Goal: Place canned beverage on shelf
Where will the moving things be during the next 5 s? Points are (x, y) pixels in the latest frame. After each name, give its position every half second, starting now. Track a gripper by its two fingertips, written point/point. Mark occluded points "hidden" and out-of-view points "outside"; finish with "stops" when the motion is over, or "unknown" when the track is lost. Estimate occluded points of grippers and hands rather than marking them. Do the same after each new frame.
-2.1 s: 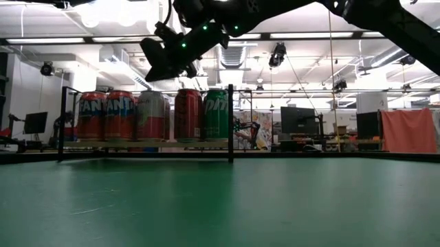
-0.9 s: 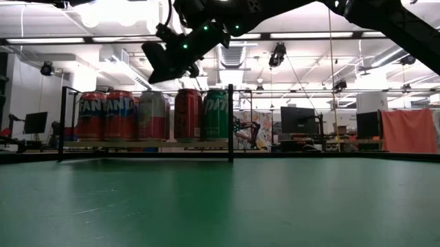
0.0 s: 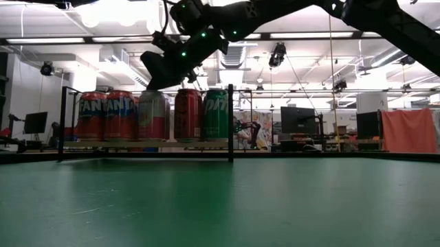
robot's left gripper: outside outside outside outside outside outside outside outside (162, 44)/(162, 44) (179, 78)/(179, 78) (190, 91)/(190, 91)
robot's right gripper: (148, 92)/(148, 92) (148, 90)/(148, 90) (150, 87)/(150, 87) (151, 88)/(151, 88) (155, 90)/(155, 90) (156, 91)/(156, 91) (157, 77)/(157, 77) (202, 42)/(202, 42) (218, 67)/(218, 67) (204, 83)/(204, 83) (211, 70)/(211, 70)

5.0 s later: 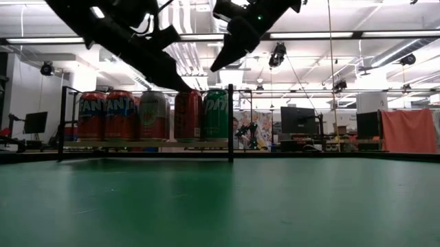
robot's left gripper: (190, 91)/(190, 91) (192, 96)/(192, 96) (194, 95)/(194, 95) (173, 16)/(173, 16) outside outside (103, 12)/(103, 12) (101, 20)/(101, 20) (104, 35)/(104, 35) (105, 39)/(105, 39) (106, 44)/(106, 44)
robot's right gripper: (211, 70)/(211, 70) (213, 72)/(213, 72) (213, 72)/(213, 72) (211, 69)/(211, 69) (225, 42)/(225, 42) (261, 30)/(261, 30) (279, 36)/(279, 36) (300, 42)/(300, 42) (329, 48)/(329, 48) (346, 68)/(346, 68) (348, 80)/(347, 80)

